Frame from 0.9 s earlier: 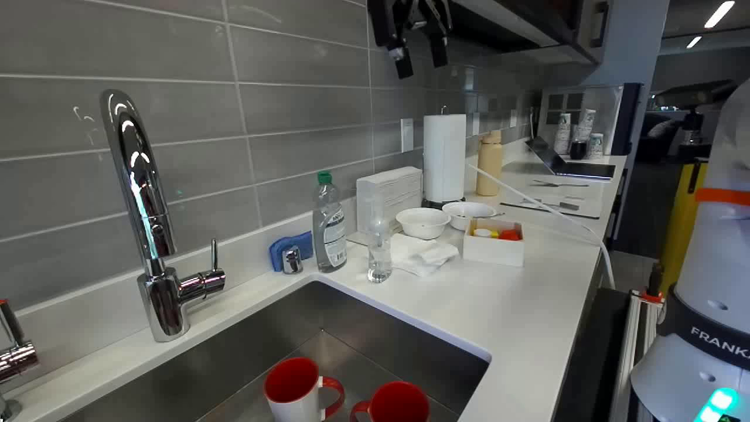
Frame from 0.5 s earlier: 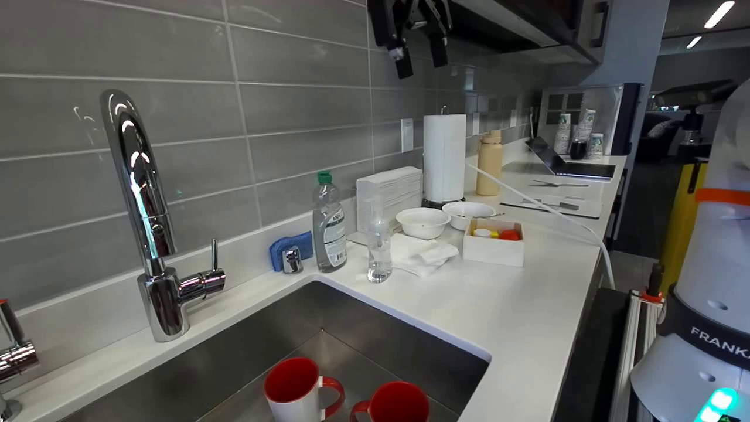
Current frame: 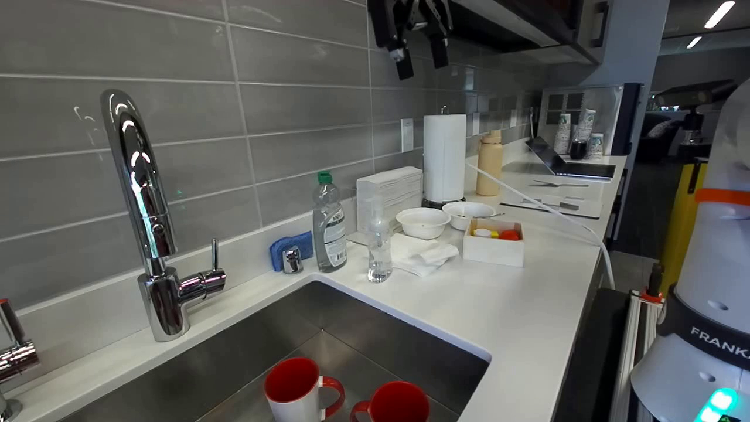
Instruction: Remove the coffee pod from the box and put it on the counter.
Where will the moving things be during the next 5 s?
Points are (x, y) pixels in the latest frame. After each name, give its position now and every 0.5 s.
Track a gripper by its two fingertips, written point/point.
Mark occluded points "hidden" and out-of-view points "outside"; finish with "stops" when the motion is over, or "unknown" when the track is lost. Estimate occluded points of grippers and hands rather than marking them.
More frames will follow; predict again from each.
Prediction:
gripper: (441, 68)/(409, 79) (468, 97)/(438, 107) (499, 127)/(471, 133) (511, 163)/(486, 167) (512, 194)/(489, 201) (508, 215)/(486, 223) (501, 221)/(479, 229) (493, 226)/(479, 232) (493, 227)/(477, 234) (488, 233)/(480, 237) (484, 228)/(476, 232)

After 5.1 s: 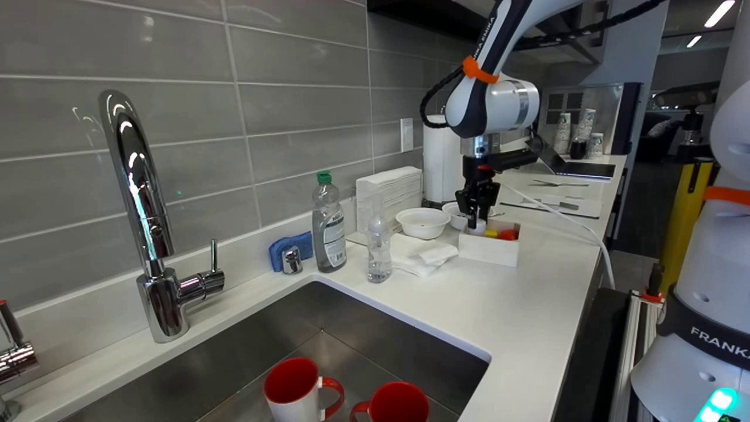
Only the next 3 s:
white coffee pod: (477, 229) (478, 215) (477, 223) (476, 232) (477, 247) (477, 262) (477, 263)
gripper: (482, 224)/(474, 227) (482, 208)/(474, 211) (493, 207)/(484, 209) (489, 224)/(481, 227) (480, 239)/(473, 243) (484, 249)/(473, 256) (482, 232)/(463, 243)

